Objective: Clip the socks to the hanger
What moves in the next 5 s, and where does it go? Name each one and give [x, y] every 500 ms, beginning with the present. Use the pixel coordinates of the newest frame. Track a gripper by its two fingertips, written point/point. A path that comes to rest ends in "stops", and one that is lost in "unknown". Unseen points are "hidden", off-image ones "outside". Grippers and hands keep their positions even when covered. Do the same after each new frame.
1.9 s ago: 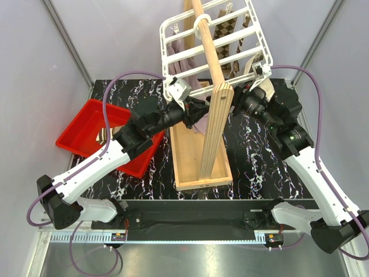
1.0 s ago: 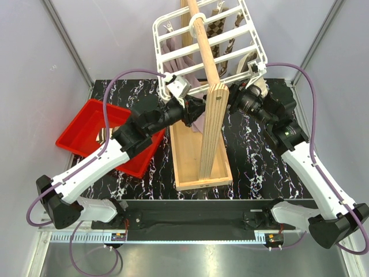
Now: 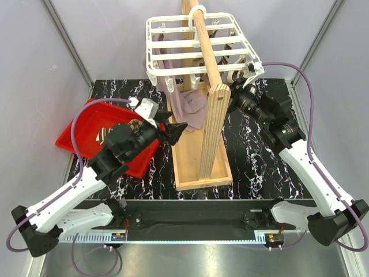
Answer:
robot's left gripper: [172, 113]/[187, 122] [158, 108]/[174, 119] [173, 96]/[180, 101] [187, 102]/[201, 118] [192, 83]/[209, 102] [185, 77]/[200, 91] [190, 75]/[199, 84] [198, 80]/[200, 83] [203, 84]/[205, 86] [208, 85]/[210, 87] [207, 83]/[209, 85]
robot's right gripper: [209, 93]/[209, 93] [210, 93]/[210, 93] [211, 95]/[211, 95] [212, 96]/[212, 96] [212, 96]/[212, 96] [213, 96]/[213, 96] [214, 96]/[214, 96] [212, 99]/[213, 98] [222, 97]/[227, 95] [203, 90]/[210, 87] [203, 86]/[209, 83]

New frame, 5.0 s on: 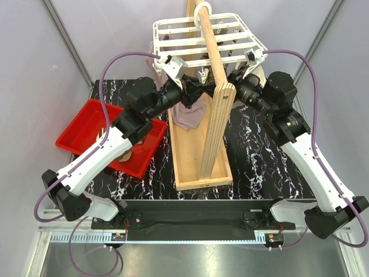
white plastic clip hanger: [207, 44] [208, 43] [208, 43] [209, 42] [208, 43] [208, 43] [208, 43] [204, 44] [200, 45] stops
robot's left gripper: [207, 83]/[209, 85] [207, 84]/[210, 86] [209, 85]/[211, 87] [209, 85]/[211, 87] [177, 111]/[189, 118] [177, 111]/[189, 121] [195, 90]/[204, 98] [199, 86]/[207, 94] [202, 86]/[204, 87] [202, 83]/[204, 84] [202, 82]/[204, 83]
robot's right gripper: [203, 86]/[210, 83] [206, 79]/[214, 73] [198, 79]/[205, 75] [197, 75]/[202, 73] [200, 73]/[205, 72] [197, 77]/[201, 76] [193, 79]/[196, 78] [191, 81]/[194, 79] [191, 83]/[201, 78] [194, 75]/[204, 72] [194, 72]/[199, 71]

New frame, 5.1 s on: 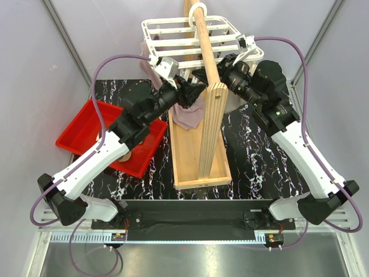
brown argyle sock: [130, 131] [130, 131] [130, 131] [130, 131] [130, 131] [131, 131] [132, 130] [133, 124] [151, 126] [184, 135] [184, 126]
robot's left gripper: [199, 81]/[206, 85] [155, 111]/[169, 115] [113, 139]/[125, 127] [113, 130]/[118, 118] [116, 140]/[120, 128] [118, 139]/[122, 129] [120, 132]/[121, 131] [116, 119]/[116, 119] [152, 113]/[152, 113] [177, 119]/[177, 119] [180, 114]/[180, 114]
robot's right gripper: [196, 71]/[196, 71] [195, 72]/[196, 72] [198, 77]/[198, 77] [198, 81]/[198, 81] [198, 82]/[198, 82] [197, 82]/[198, 82] [197, 82]/[197, 82] [197, 82]/[197, 82] [196, 84]/[196, 84] [192, 86]/[193, 86] [191, 87]/[191, 87]

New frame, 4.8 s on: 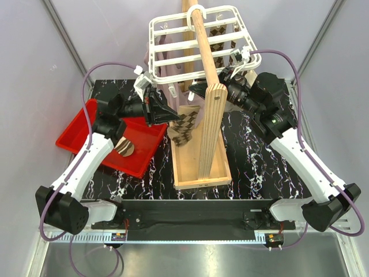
brown argyle sock: [184, 125] [186, 128] [186, 124] [188, 124] [190, 120] [194, 113] [195, 111] [192, 110] [198, 111] [218, 110] [216, 114]
robot's left gripper: [180, 117]/[180, 117] [182, 112]/[182, 112] [182, 110]/[182, 110] [183, 106]/[183, 106] [188, 105]/[188, 108] [166, 103]/[173, 114] [175, 92]/[184, 104] [181, 86]/[182, 89] [192, 89]/[193, 92] [205, 97]/[205, 99] [206, 100]/[206, 102]
robot's right gripper: [191, 86]/[191, 86] [190, 87]/[191, 87] [190, 88]/[190, 88] [190, 88]/[191, 87] [189, 96]/[197, 88] [192, 91]/[203, 87] [196, 91]/[208, 87] [200, 90]/[212, 86] [198, 98]/[208, 91] [194, 98]/[203, 91] [194, 92]/[201, 86]

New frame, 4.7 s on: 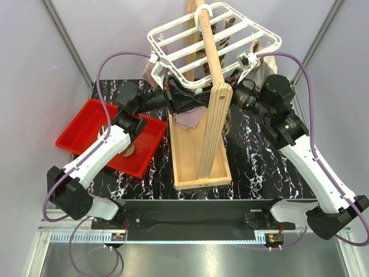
white plastic clip hanger: [212, 44] [205, 45] [199, 46] [197, 44] [200, 44] stops
brown argyle sock: [222, 112] [211, 116] [200, 120] [193, 125] [200, 122] [208, 120] [210, 119] [208, 118] [210, 119] stops
brown striped sock: [118, 141] [118, 141] [118, 141] [118, 141] [118, 141] [118, 141] [118, 141] [117, 139] [120, 135] [136, 127] [153, 121]
robot's left gripper: [205, 100]/[205, 102] [206, 100]/[206, 101] [200, 99]/[200, 105] [147, 107]/[156, 108] [141, 111]/[152, 112] [107, 124]/[123, 113] [110, 129]/[115, 125] [107, 137]/[115, 130] [111, 130]/[112, 129] [125, 113]/[125, 113] [156, 117]/[156, 117]
robot's right gripper: [194, 95]/[203, 89] [194, 89]/[198, 86] [195, 89]/[197, 87] [195, 93]/[198, 92] [196, 92]/[198, 91] [199, 90]/[202, 89] [200, 91]/[203, 90] [200, 92]/[203, 91] [201, 92]/[204, 91] [200, 94]/[203, 93] [194, 94]/[196, 93]

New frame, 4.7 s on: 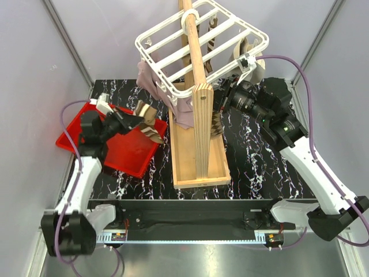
brown argyle sock: [213, 117] [211, 118] [208, 119] [200, 118] [209, 117] [200, 117] [208, 117] [199, 117] [205, 117] [208, 119] [204, 117]
brown striped sock: [148, 122] [157, 121] [166, 119] [175, 118] [175, 118] [177, 119] stops
robot's left gripper: [143, 118]/[143, 117] [164, 114]/[164, 114] [173, 113]/[173, 113] [171, 112]/[171, 112] [171, 111]/[171, 111] [175, 113]/[175, 113] [175, 115]/[175, 115] [176, 115]/[176, 115] [174, 116]/[174, 116] [175, 116]/[175, 116] [176, 113]/[176, 113]

